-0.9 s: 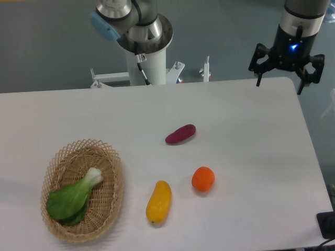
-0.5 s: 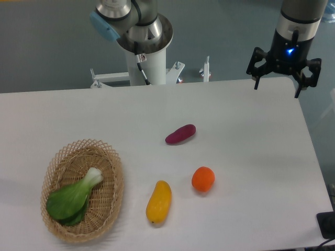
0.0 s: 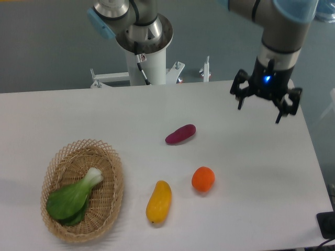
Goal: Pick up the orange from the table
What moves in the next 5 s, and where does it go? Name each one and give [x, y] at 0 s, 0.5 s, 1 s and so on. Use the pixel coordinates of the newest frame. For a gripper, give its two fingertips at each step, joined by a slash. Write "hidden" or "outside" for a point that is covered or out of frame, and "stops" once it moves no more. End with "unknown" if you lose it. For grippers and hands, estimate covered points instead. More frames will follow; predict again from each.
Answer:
orange: [203, 179] [203, 179] [203, 179] [203, 179] [203, 179] [203, 179] [203, 179] [206, 181] [215, 178] [226, 163] [237, 141]
gripper: [276, 116]/[241, 104] [249, 152]/[219, 135] [231, 175]/[203, 162] [220, 179]/[194, 167] [218, 180]/[192, 168] [216, 182]/[194, 171] [214, 181]/[196, 172] [213, 180]/[198, 173] [226, 179]/[209, 172] [237, 161]/[217, 154] [251, 137]/[231, 129]

